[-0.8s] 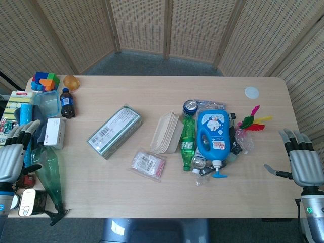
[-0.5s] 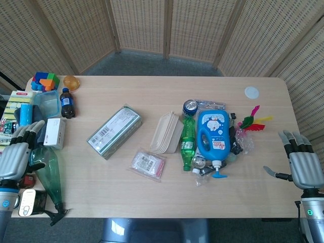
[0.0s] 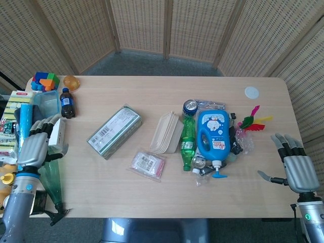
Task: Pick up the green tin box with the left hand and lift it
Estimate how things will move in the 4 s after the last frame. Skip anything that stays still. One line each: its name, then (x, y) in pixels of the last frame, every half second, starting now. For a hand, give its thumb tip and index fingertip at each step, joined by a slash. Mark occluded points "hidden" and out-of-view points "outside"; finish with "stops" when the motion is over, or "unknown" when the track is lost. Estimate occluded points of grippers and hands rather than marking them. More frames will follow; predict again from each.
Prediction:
green tin box: (114, 132) (114, 132) (114, 132) (114, 132) (115, 129) (115, 124) (116, 109) (121, 90) (125, 84)
left hand: (67, 144)/(60, 114) (100, 144)/(91, 113) (114, 146)/(102, 116) (117, 146)/(107, 118) (117, 143)/(109, 116) (116, 137)/(110, 110) (115, 121)/(110, 92) (118, 105)/(114, 69) (120, 100)/(116, 59)
right hand: (258, 171)/(271, 136) (266, 174)/(281, 139) (268, 175)/(283, 139) (269, 177)/(286, 141) stops

